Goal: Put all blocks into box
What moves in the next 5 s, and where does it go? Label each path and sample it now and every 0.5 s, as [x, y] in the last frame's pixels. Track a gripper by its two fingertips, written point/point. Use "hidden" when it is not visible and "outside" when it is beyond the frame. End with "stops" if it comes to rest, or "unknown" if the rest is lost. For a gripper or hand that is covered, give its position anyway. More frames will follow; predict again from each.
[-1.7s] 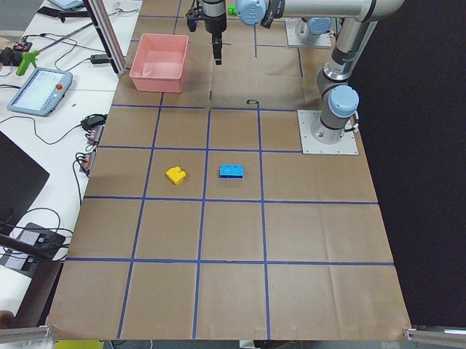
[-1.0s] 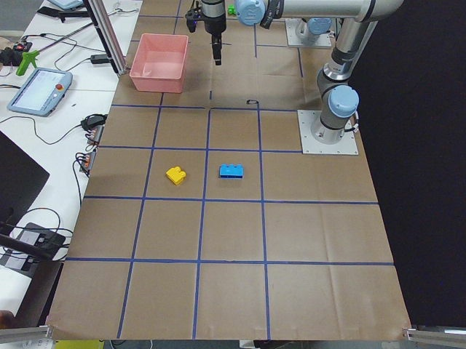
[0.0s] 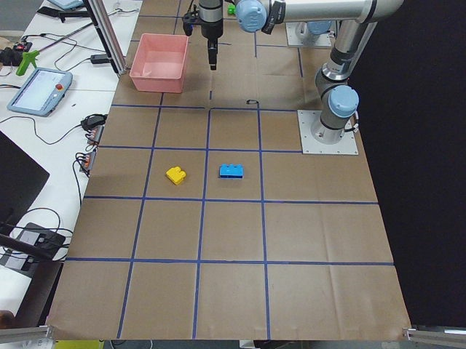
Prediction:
robot's left gripper: [214, 71]/[214, 56] [215, 111]/[213, 93] [228, 152]/[226, 132] [230, 165]/[228, 145] [223, 170]/[223, 152] [217, 174]/[219, 156] [219, 181]/[221, 163] [220, 181]/[222, 162] [224, 180]/[226, 162] [225, 179]/[227, 165] [225, 175]/[225, 170]
robot's right gripper: outside outside outside outside outside outside outside [227, 2]/outside [232, 7]/outside [231, 8]/[231, 0] [232, 11]/[232, 3]

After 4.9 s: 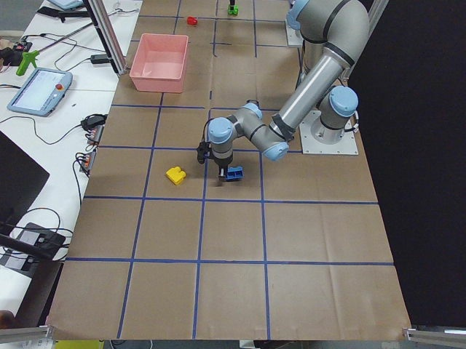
long blue block: [232, 174] [231, 172] [221, 159] [193, 120] [165, 82] [159, 75] [155, 70] [151, 70] [148, 73] stops
robot's left gripper: [225, 176]/[226, 169] [224, 173]/[224, 171] [217, 166]/[218, 165] [186, 128]/[187, 127] [158, 83]/[158, 82] [154, 61]/[154, 60] [151, 61]/[152, 56] [145, 58]/[147, 45] [145, 65]/[146, 50] [150, 100]/[152, 83] [158, 143]/[168, 125]
robot's right gripper: [232, 10]/[232, 2] [233, 13]/[233, 6] [234, 14]/[233, 8] [232, 11]/[231, 5] outside outside outside outside [166, 21]/[165, 17] [160, 35]/[158, 31] [160, 34]/[159, 29]

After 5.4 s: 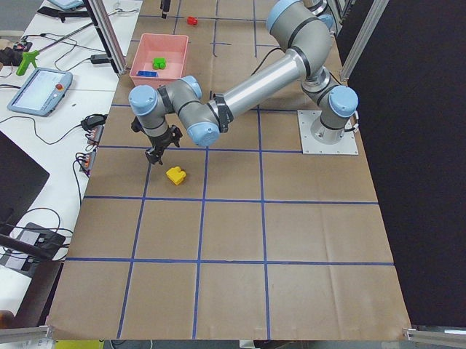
yellow block: [175, 175] [176, 175] [177, 175] [177, 175] [175, 176] [168, 157] [156, 124] [148, 97] [153, 86] [158, 76] [160, 71]
robot's left gripper: [162, 163]/[177, 147] [164, 178]/[179, 163] [167, 182]/[181, 168] [172, 183]/[185, 169] [173, 182]/[182, 173] [166, 177]/[175, 168] [155, 148]/[162, 137] [147, 94]/[151, 84] [154, 68]/[155, 58] [158, 65]/[159, 56] [156, 63]/[157, 48]
robot's right gripper: [164, 19]/[163, 11] [177, 13]/[177, 3] [190, 21]/[191, 12] [194, 25]/[195, 16] [193, 26]/[194, 17] [193, 27]/[194, 18] [193, 26]/[194, 19] [193, 25]/[194, 21] [191, 19]/[192, 16] [191, 4]/[192, 1] outside

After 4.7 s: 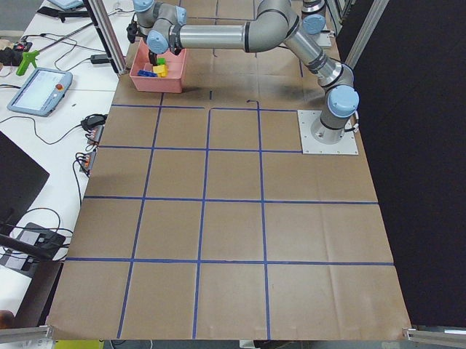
small red block: hidden hidden hidden hidden [166, 63] [170, 64] [177, 66] stops
robot's left gripper: [156, 66]/[157, 53] [157, 62]/[158, 47] [171, 66]/[173, 50] [203, 66]/[204, 50] [214, 62]/[214, 47] [216, 64]/[217, 48] stops
robot's right gripper: outside [193, 1]/outside [187, 15]/[187, 11] [169, 36]/[170, 32] [163, 48]/[163, 44] [163, 47]/[162, 36] [171, 27]/[170, 14] outside outside outside outside

